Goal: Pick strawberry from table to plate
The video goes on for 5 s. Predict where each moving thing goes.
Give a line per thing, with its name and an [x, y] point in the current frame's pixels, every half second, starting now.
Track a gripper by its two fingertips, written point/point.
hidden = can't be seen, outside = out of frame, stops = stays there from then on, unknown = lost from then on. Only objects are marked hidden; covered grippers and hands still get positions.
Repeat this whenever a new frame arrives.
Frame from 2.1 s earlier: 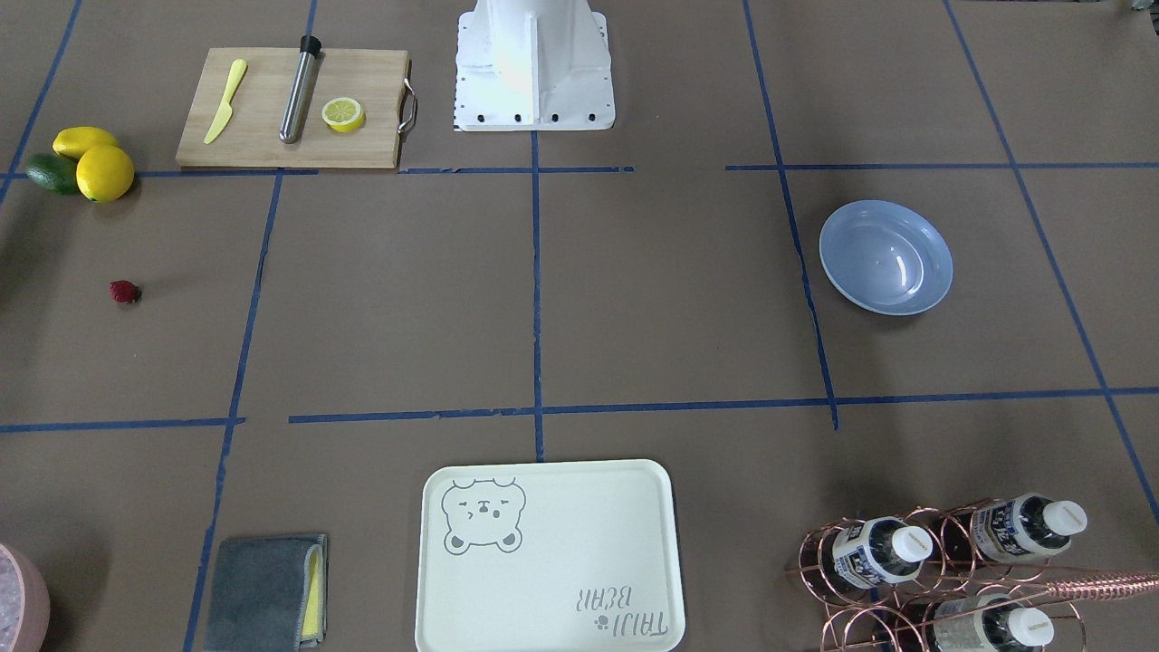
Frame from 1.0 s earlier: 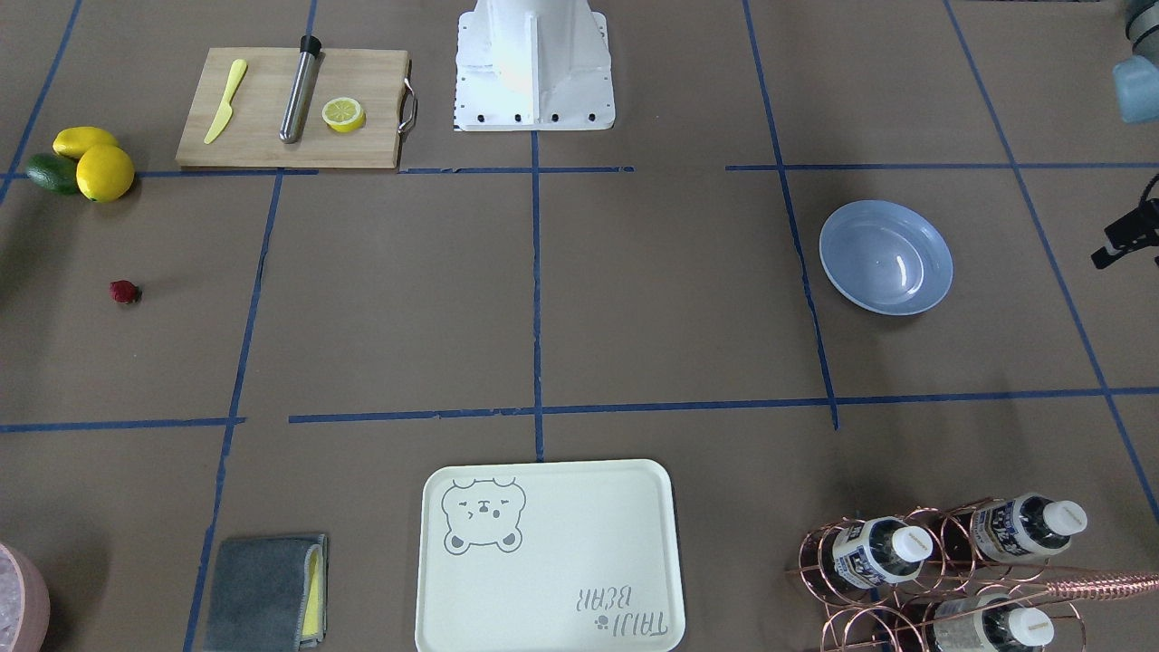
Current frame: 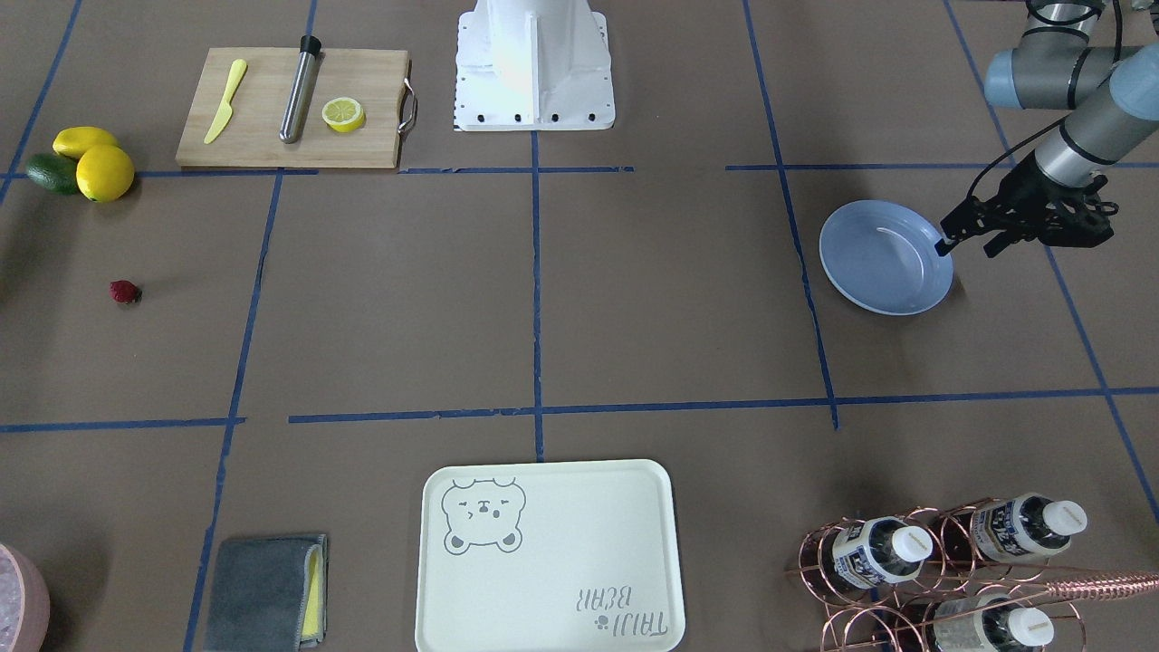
blue plate: [886, 257] [885, 257] [884, 257] [877, 251] [840, 260] [783, 303] [720, 323] [647, 305] [574, 287] [532, 277] [532, 277]
robot's left gripper: [986, 253]/[939, 251] [970, 255]/[929, 252] [955, 254]/[922, 252] [935, 252]/[932, 252] [924, 238]/[921, 237] [887, 294]/[884, 294] [744, 301]/[741, 302] [620, 263]/[617, 263] [599, 252]/[594, 253] [646, 257]/[604, 260] [711, 268]/[651, 272]
robot's right gripper: outside outside outside outside outside outside outside outside outside outside [79, 271]/[7, 275]

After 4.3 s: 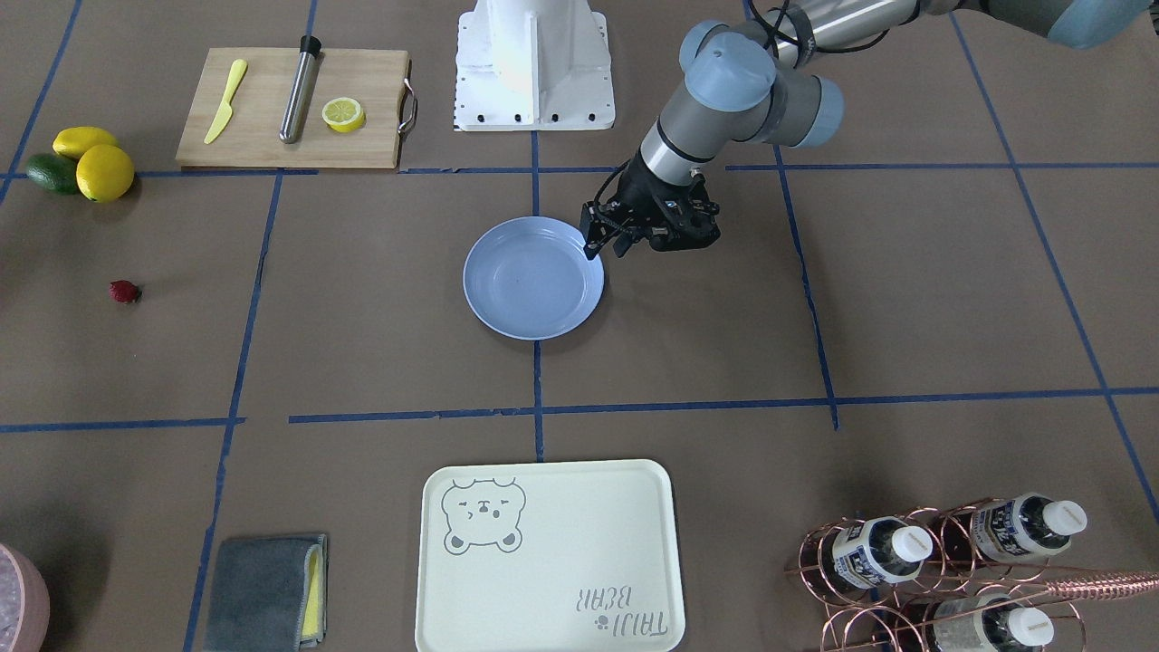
red strawberry: [125, 292] [125, 292] [125, 292] [125, 292] [125, 292] [125, 292] [125, 292] [172, 290] [233, 288] [398, 271] [469, 274]
robot's left gripper: [615, 252]/[591, 254] [690, 263]/[632, 266] [726, 275]/[665, 279] [730, 277]/[669, 282] [731, 278]/[670, 283] [731, 280]/[670, 284] [730, 279]/[670, 284] [743, 284]/[682, 288] [841, 308]/[774, 310] [977, 313]/[904, 312] [1108, 301]/[1026, 295]
robot's right gripper: outside [36, 273]/outside [124, 272]/[57, 274] [149, 288]/[86, 291] [158, 297]/[107, 300] [156, 294]/[107, 296] [153, 292]/[117, 294] [160, 285]/[138, 288] [257, 286]/[234, 291] [423, 265]/[401, 270] [527, 278]/[505, 282]

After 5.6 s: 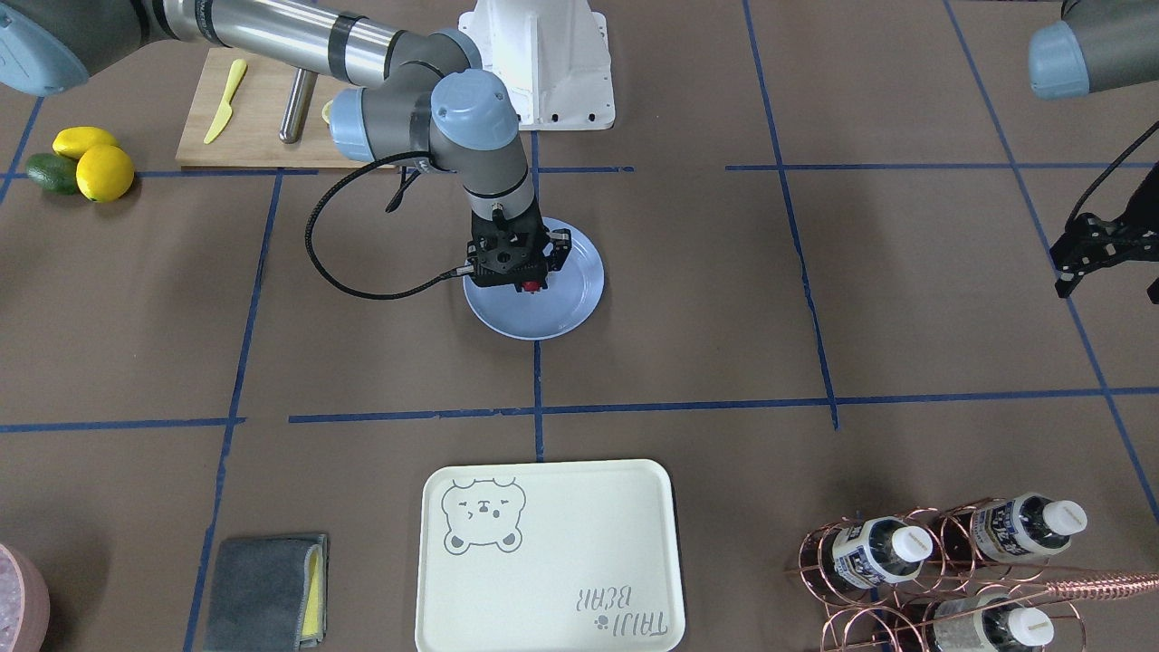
robot's left gripper: [1148, 299]/[1063, 293] [1152, 301]/[1066, 294] [1154, 304]/[1068, 298] outside/[1097, 293] outside outside stops
robot's right gripper: [546, 279]/[525, 282] [549, 279]/[526, 282] [571, 266]/[509, 274] [428, 276]/[351, 282] [138, 291]/[48, 305] outside outside outside stops

